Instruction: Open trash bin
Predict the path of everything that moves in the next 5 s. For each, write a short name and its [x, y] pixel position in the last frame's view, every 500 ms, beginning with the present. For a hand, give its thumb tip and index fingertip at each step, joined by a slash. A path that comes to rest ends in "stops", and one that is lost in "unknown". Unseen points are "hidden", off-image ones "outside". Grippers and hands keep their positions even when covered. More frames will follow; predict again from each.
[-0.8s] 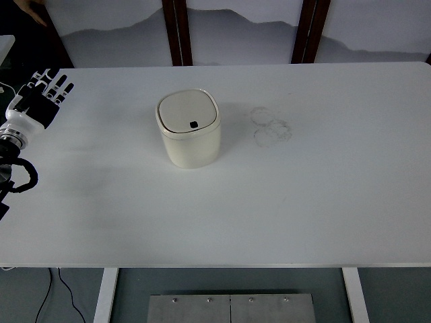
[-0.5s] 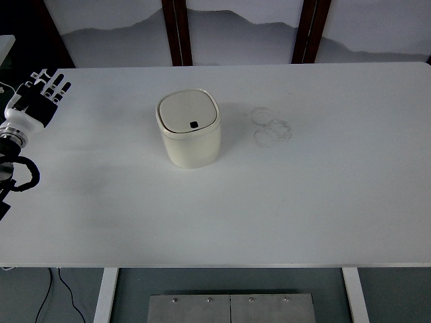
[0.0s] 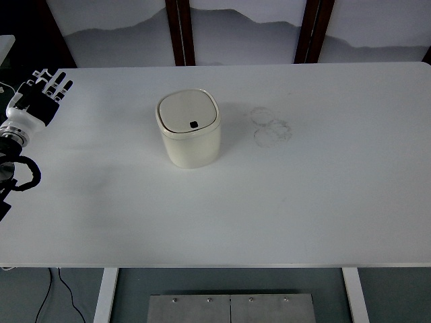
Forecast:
black and white robot hand: [55, 67]/[44, 63] [55, 63]/[44, 59] [101, 51]/[90, 30] [145, 51]/[139, 13] [178, 95]/[192, 46] [172, 132]/[200, 85] [172, 138]/[202, 92] [171, 142]/[202, 97] [176, 142]/[208, 99] [177, 149]/[209, 106] [182, 155]/[213, 112]

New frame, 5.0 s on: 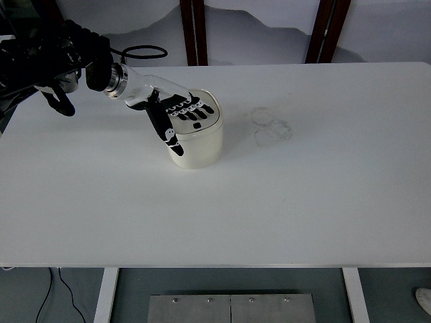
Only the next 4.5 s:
cream trash bin with hinged lid: [192, 129] [192, 128] [190, 122] [189, 117] stops
black and white robot hand: [182, 155]/[213, 112] [181, 147]/[212, 105] [176, 84]/[195, 46] [162, 21]/[164, 0] [100, 7]/[87, 0] [55, 19]/[36, 6] [37, 52]/[19, 40] [40, 65]/[21, 57] [41, 75]/[22, 66] [39, 81]/[21, 74]

